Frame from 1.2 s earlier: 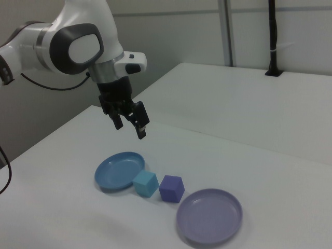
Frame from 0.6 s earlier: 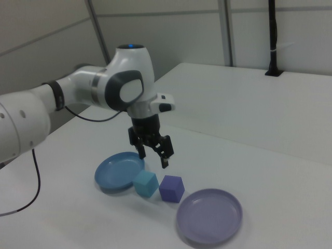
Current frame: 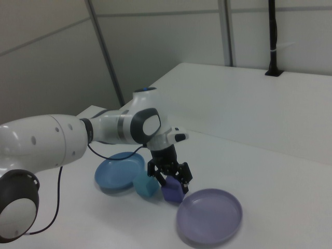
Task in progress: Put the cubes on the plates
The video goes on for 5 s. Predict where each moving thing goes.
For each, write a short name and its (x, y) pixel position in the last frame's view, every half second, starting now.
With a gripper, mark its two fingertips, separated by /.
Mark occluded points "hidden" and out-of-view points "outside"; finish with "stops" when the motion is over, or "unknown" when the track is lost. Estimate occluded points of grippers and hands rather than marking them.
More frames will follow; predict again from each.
purple cube: (173, 189) (174, 189) (174, 188) (175, 188) (184, 182) (193, 185) (197, 198) (201, 210) (202, 213) stops
light blue cube: (146, 184) (146, 184) (146, 184) (146, 184) (146, 184) (146, 184) (146, 184) (146, 184) (146, 184) (146, 185) (141, 171)
gripper: (185, 193)/(165, 189) (185, 187)/(164, 184) (180, 185)/(160, 183) (183, 189)/(165, 187) (185, 180)/(172, 177) (213, 202)/(199, 196) (211, 202)/(189, 194) (158, 172)/(138, 169) (155, 183)/(136, 179) (156, 190)/(138, 186) (155, 181)/(143, 178)

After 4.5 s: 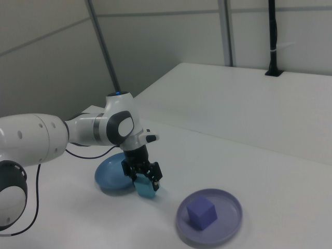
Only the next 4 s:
light blue cube: (146, 185) (141, 171) (131, 167) (118, 169) stops
gripper: (156, 190)/(138, 186) (155, 181)/(143, 178) (122, 167)/(112, 164) (122, 168)/(106, 166) (132, 134)/(115, 131) (143, 148)/(124, 145) (148, 143)/(126, 134) stops

